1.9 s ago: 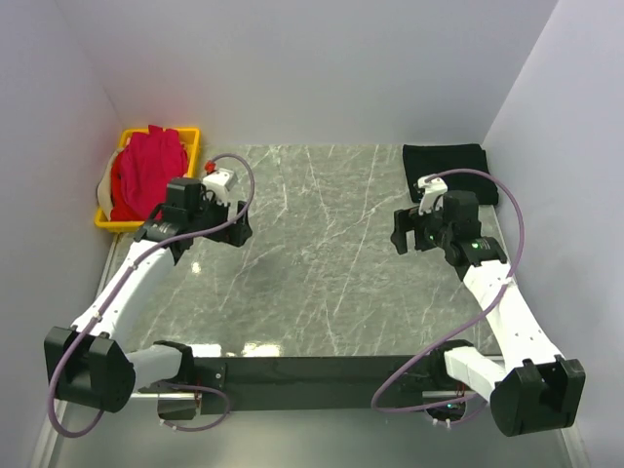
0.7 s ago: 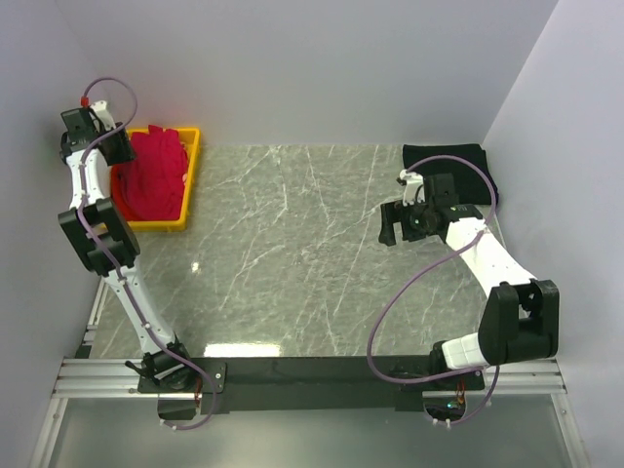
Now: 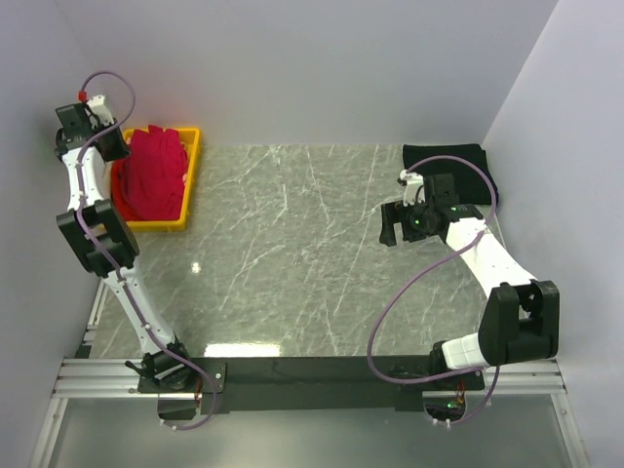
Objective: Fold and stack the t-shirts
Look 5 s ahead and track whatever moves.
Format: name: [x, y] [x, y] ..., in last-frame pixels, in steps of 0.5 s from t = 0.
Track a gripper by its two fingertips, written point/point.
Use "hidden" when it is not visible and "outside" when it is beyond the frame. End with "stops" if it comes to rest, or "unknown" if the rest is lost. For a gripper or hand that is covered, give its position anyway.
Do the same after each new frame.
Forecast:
crimson t-shirt: [153, 174] [208, 168] [279, 220] [312, 257] [314, 239] [317, 208] [321, 177] [340, 191] [346, 241] [328, 236] [316, 231]
robot's left gripper: [131, 150]/[131, 150] [180, 89]/[180, 89] [231, 157]/[251, 170] [253, 261]/[266, 281] [264, 278]/[274, 300] [257, 231]/[257, 231] [240, 153]/[240, 153] [235, 177]/[235, 177] [231, 198]/[231, 198] [207, 149]/[229, 159] [235, 241]/[247, 261]
robot's right gripper: [381, 239]/[407, 233] [388, 226]/[415, 222] [392, 226]/[419, 224] [370, 238]/[390, 232] [367, 239]/[371, 238] [390, 206]/[390, 206] [415, 137]/[415, 137] [437, 157]/[437, 157] [450, 178]/[450, 178] [389, 182]/[412, 173] [402, 251]/[412, 239]

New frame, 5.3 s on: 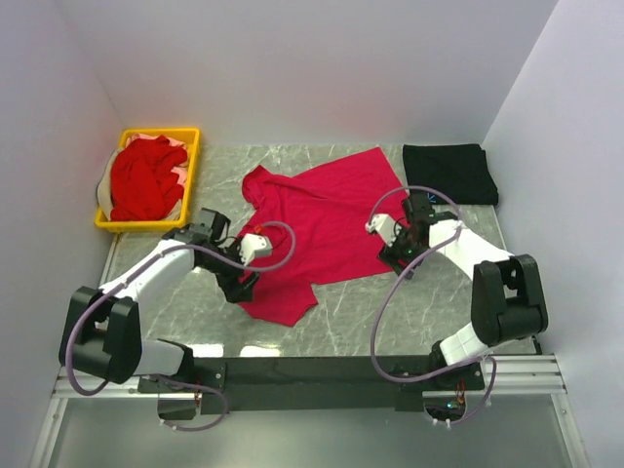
crimson t-shirt: [316, 231] [316, 231] [314, 221] [317, 195] [323, 188] [312, 133] [289, 116] [288, 186] [293, 221] [294, 249] [294, 249]
robot's left gripper: [244, 276]/[253, 300] [258, 292]/[259, 316] [238, 289]/[238, 289] [210, 180]/[210, 180] [179, 132]/[179, 132] [196, 68]/[196, 68] [188, 86]/[188, 86] [219, 224]/[219, 224] [218, 278]/[218, 278] [218, 297]/[218, 309] [223, 255]/[227, 259]
robot's right gripper: [400, 275]/[410, 256] [404, 260]/[405, 258] [409, 263]/[409, 263] [426, 168]/[426, 168] [476, 113]/[476, 113] [424, 52]/[424, 52] [414, 69]/[414, 69] [392, 211]/[392, 211] [400, 252]/[400, 252] [408, 274]/[410, 262] [395, 251]/[396, 250]

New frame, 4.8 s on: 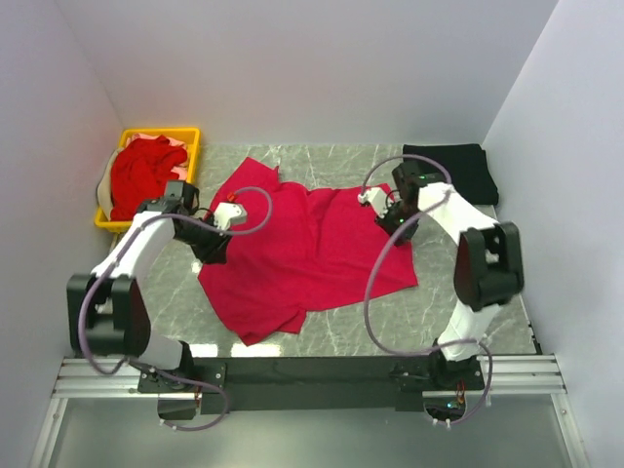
crimson t-shirt: [294, 249] [294, 251] [299, 255] [303, 259] [303, 259] [301, 261] [293, 267] stops
robot's left gripper: [223, 255]/[226, 262] [216, 267]/[219, 271] [213, 271]/[215, 276] [230, 184]/[238, 189] [234, 189]/[242, 193] [234, 192]/[242, 196] [234, 193]/[242, 197] [234, 194]/[242, 198] [245, 183]/[254, 188] [250, 181]/[258, 186] [255, 183]/[260, 186]
robot's right gripper: [396, 245]/[396, 244] [400, 265]/[401, 264] [405, 256]/[408, 252] [409, 218]/[418, 213] [403, 220]/[403, 220] [395, 219]/[395, 219] [366, 275]/[370, 270] [377, 265]/[383, 262] [383, 267]/[389, 264] [387, 268]/[387, 268] [390, 254]/[390, 254]

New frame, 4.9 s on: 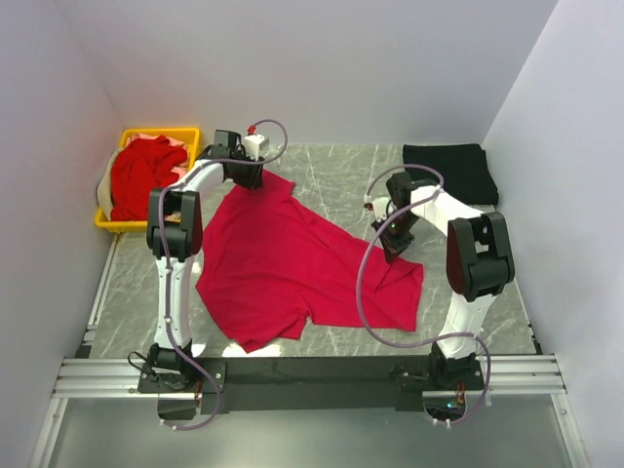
crimson t-shirt: [293, 267] [298, 254] [296, 250] [300, 249] [300, 249] [300, 249] [291, 236] [290, 233] [290, 233] [284, 232] [284, 232]
robot's left gripper: [256, 183]/[262, 186] [228, 182]/[231, 184] [220, 183]/[224, 184] [219, 177]/[224, 178] [217, 167]/[227, 170] [233, 225]/[241, 228] [225, 206]/[233, 208] [238, 197]/[248, 201] [234, 201]/[247, 207] stops
robot's right gripper: [388, 261]/[388, 261] [406, 196]/[406, 196] [400, 174]/[400, 174] [401, 169]/[402, 168] [395, 171]/[406, 163] [389, 250]/[390, 249] [373, 228]/[377, 226] [404, 241]/[416, 241] [399, 258]/[399, 258] [358, 230]/[361, 229] [378, 243]/[383, 243]

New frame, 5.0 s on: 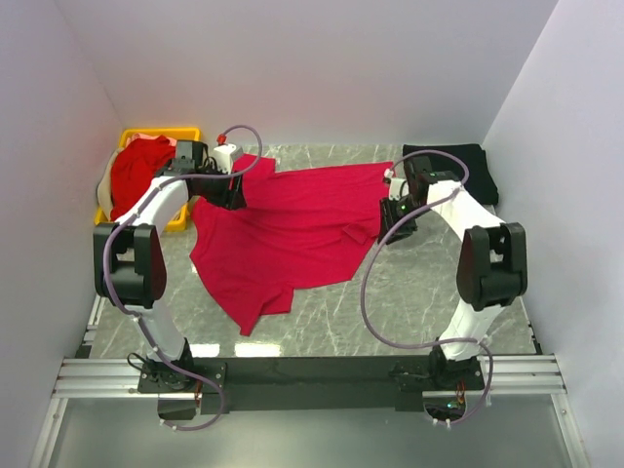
crimson t-shirt: [284, 232] [284, 232] [284, 232] [284, 232] [288, 233] [297, 236] [305, 239] [308, 240] [309, 241] [310, 246] [311, 251]
robot's left gripper: [233, 200]/[246, 205] [233, 201]/[246, 207] [232, 204]/[246, 209] [231, 207]/[244, 211] [230, 207]/[243, 211] [228, 210]/[241, 215] [223, 257]/[231, 266] [212, 283]/[218, 290] [251, 273]/[253, 291] [284, 310]/[285, 327] [293, 331]/[293, 331]
robot's right gripper: [378, 243]/[383, 243] [363, 245]/[366, 244] [359, 241]/[365, 238] [354, 242]/[362, 238] [361, 243]/[361, 243] [393, 247]/[393, 247] [432, 290]/[432, 290] [431, 288]/[432, 287] [415, 260]/[427, 253] stops

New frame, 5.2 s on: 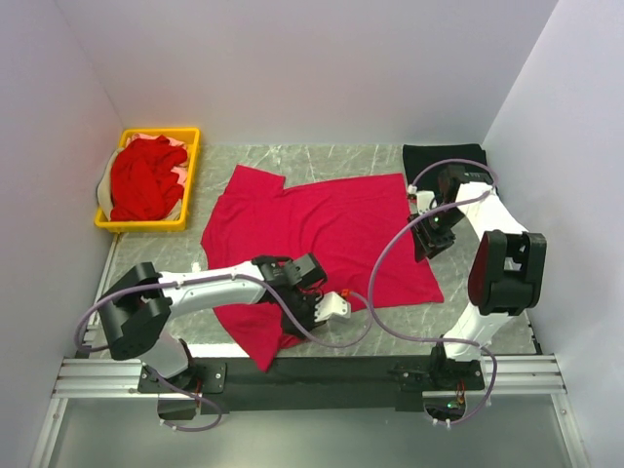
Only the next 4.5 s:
robot's left gripper: [304, 339]/[304, 339] [305, 337]/[303, 344] [257, 262]/[263, 268] [226, 238]/[233, 241] [220, 228]/[229, 236] [215, 273]/[220, 279] [214, 301]/[217, 307] [217, 212]/[228, 222] [217, 171]/[232, 176] [217, 173]/[233, 178]
robot's right gripper: [417, 261]/[427, 258] [414, 262]/[424, 259] [399, 257]/[406, 254] [389, 262]/[396, 259] [388, 252]/[397, 247] [401, 286]/[403, 284] [409, 302]/[411, 300] [404, 219]/[414, 213] [394, 189]/[404, 186] [395, 189]/[405, 186]

